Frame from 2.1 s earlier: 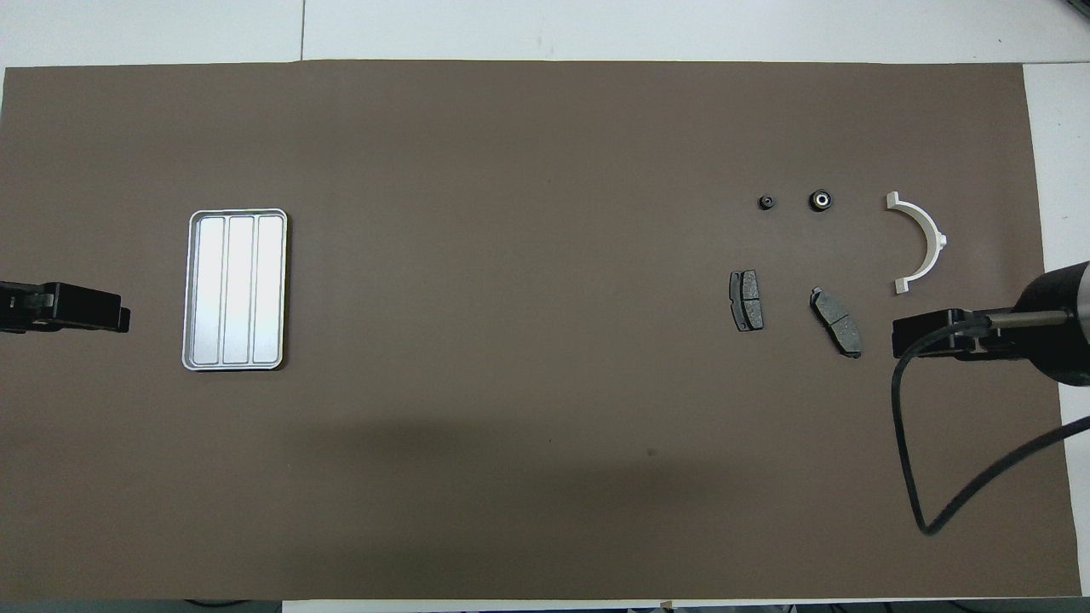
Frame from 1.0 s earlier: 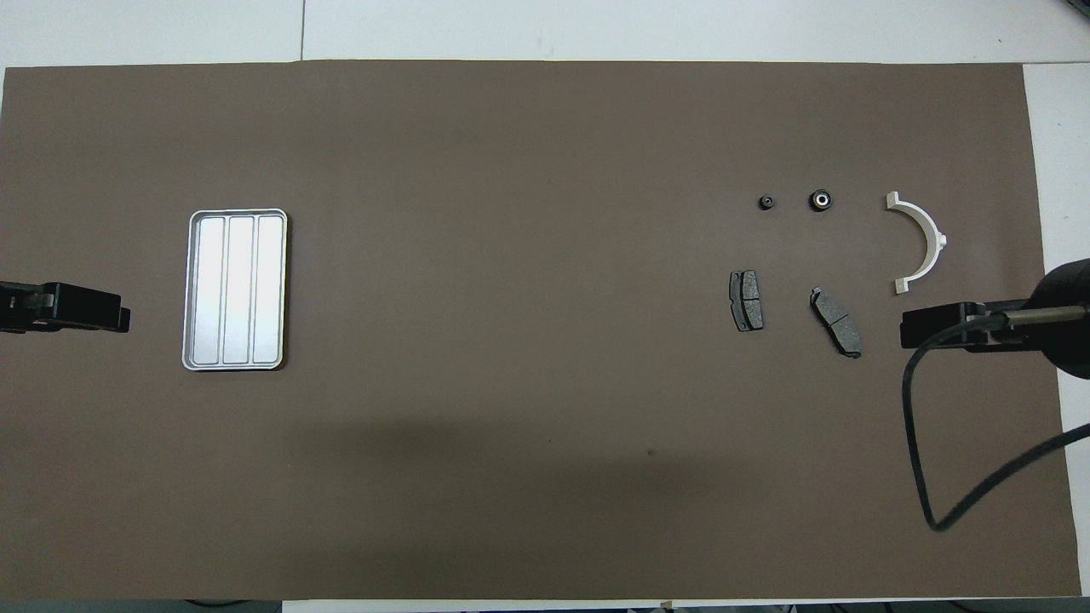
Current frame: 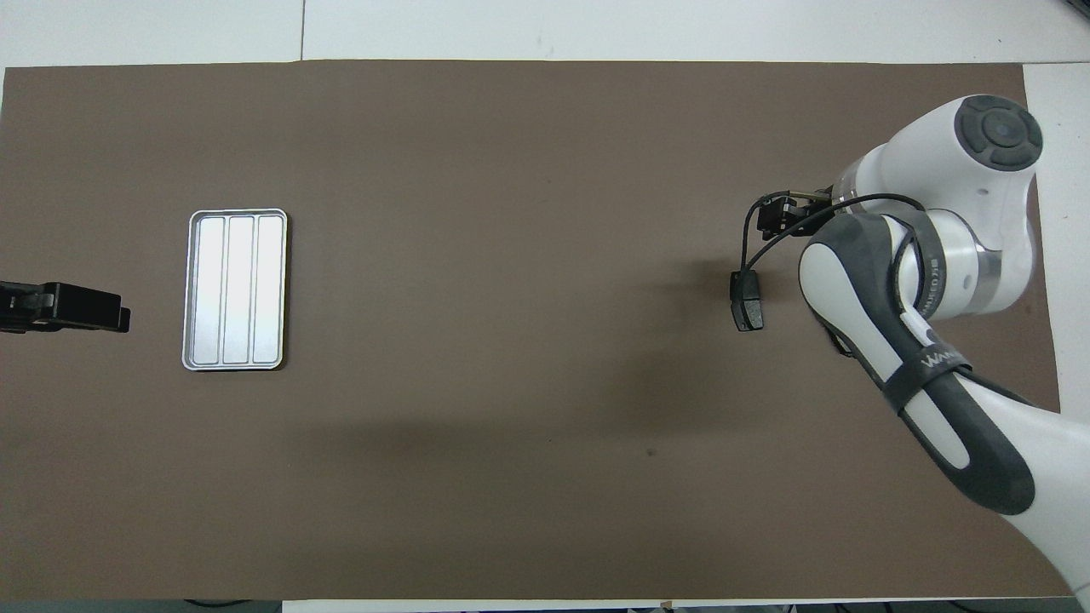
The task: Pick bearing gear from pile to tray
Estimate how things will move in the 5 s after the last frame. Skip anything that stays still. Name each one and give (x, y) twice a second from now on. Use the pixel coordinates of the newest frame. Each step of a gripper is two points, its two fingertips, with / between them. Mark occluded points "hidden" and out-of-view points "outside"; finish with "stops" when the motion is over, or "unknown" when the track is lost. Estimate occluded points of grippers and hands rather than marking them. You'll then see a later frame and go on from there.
robot's left gripper: (117, 319)/(19, 321) (119, 319)/(21, 321) (121, 320)/(23, 322) (133, 308)/(37, 316) (144, 308)/(50, 317) (148, 309)/(55, 319) (126, 301)/(34, 313) (126, 297)/(39, 308) (133, 296)/(46, 307) (253, 280)/(171, 297) (473, 264)/(411, 281)
robot's right gripper: (828, 246)/(766, 234) (807, 223)/(750, 208) (792, 211)/(751, 198) (774, 202)/(758, 196) (779, 208)/(764, 204) (759, 209)/(742, 204) (556, 277)/(542, 265) (501, 305)/(491, 293) (504, 303)/(493, 291) (591, 266)/(550, 218) (801, 203)/(735, 180)

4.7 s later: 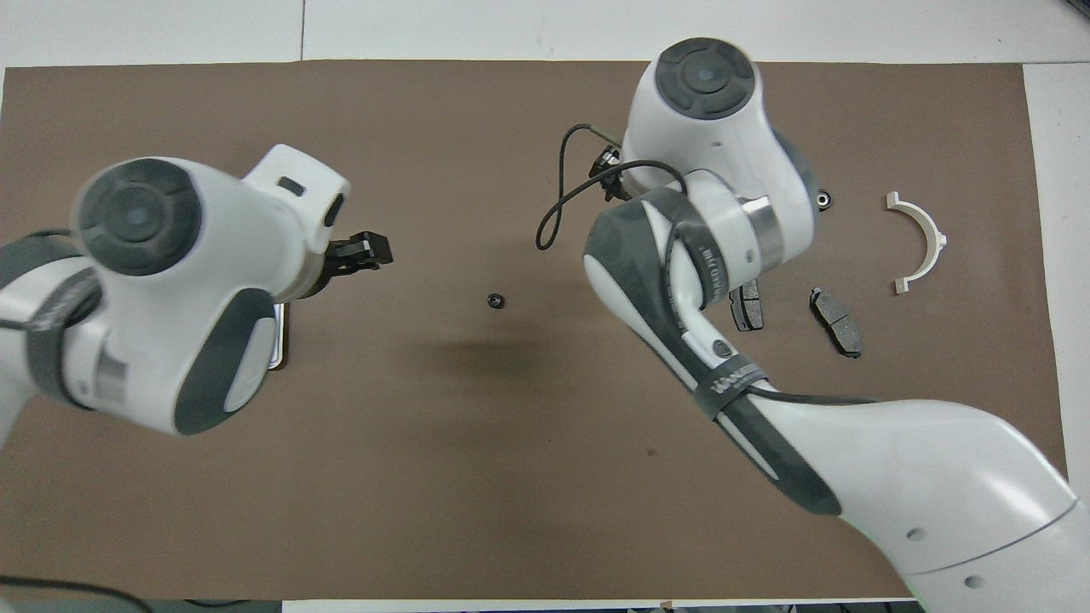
small black bearing gear: (496, 301) (496, 301) hidden hidden hidden hidden hidden hidden hidden hidden (235, 329)
larger black bearing gear with silver centre: (819, 201) (819, 201) (819, 201) hidden hidden hidden hidden hidden hidden hidden (509, 289)
robot's left gripper: (368, 259)/(295, 278) (501, 270)/(444, 286) (526, 284)/(470, 301) (517, 294)/(464, 310) (495, 289)/(478, 295) (297, 224)/(280, 227) (115, 275)/(98, 273) (212, 314)/(196, 314) (221, 319)/(206, 319) (238, 322)/(223, 322) (232, 302)/(181, 301)
robot's right gripper: (668, 237)/(614, 197) (856, 202)/(792, 181) (865, 208)/(809, 187) (849, 218)/(796, 198) (832, 210)/(809, 201) (829, 214)/(808, 207) (764, 222)/(738, 214) (576, 275)/(556, 259) (516, 300)/(500, 284) (517, 301)/(498, 283) (600, 251)/(557, 204)

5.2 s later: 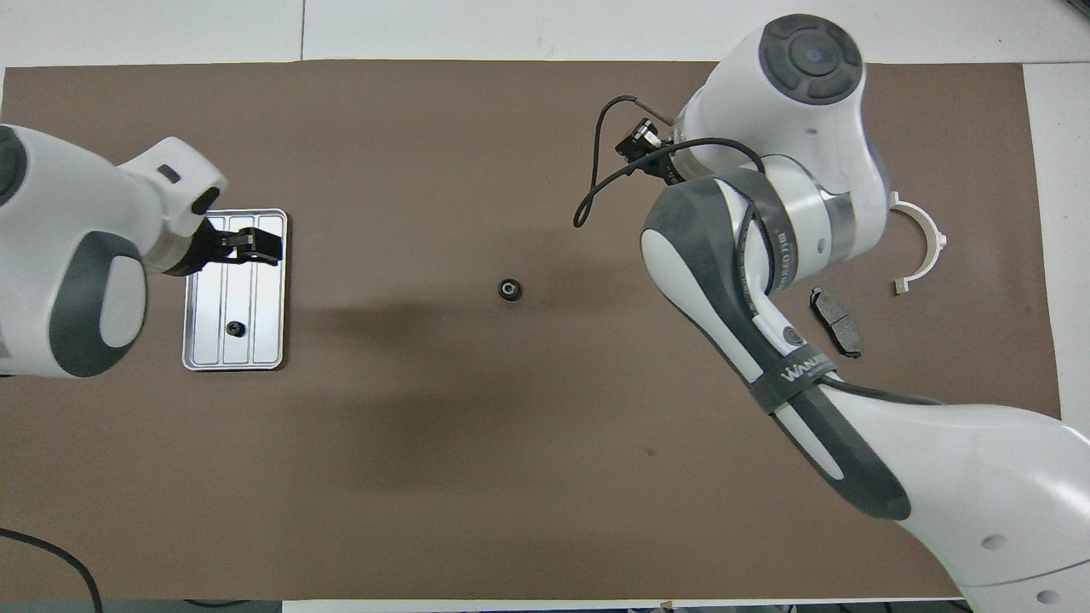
robot's left gripper: (264, 256)/(194, 262) (470, 282)/(403, 286) (510, 265)/(450, 269) (523, 275)/(464, 279) (534, 288)/(476, 293) (514, 289)/(493, 291) (424, 252)/(401, 255) (200, 250)/(174, 250) (242, 279)/(219, 278) stops
robot's right gripper: (685, 215)/(632, 172) (786, 195)/(723, 166) (840, 184)/(773, 167) (926, 205)/(845, 201) (988, 288)/(892, 290) (997, 306)/(899, 313) (1001, 290)/(904, 296) (1003, 260)/(911, 262) stops

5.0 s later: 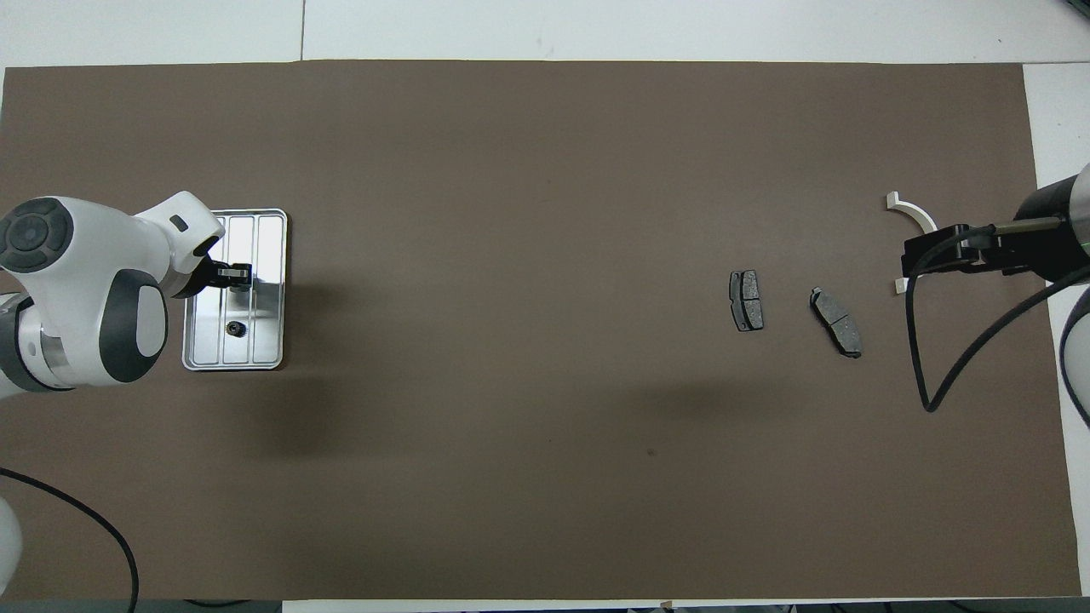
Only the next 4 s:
robot's left gripper: (241, 278)/(219, 278) (241, 276)/(219, 276) (244, 277)/(222, 277) (242, 262)/(187, 261) (83, 149)/outside (63, 234)/outside (118, 256)/(21, 269) (123, 268)/(26, 277) (124, 271)/(28, 279)

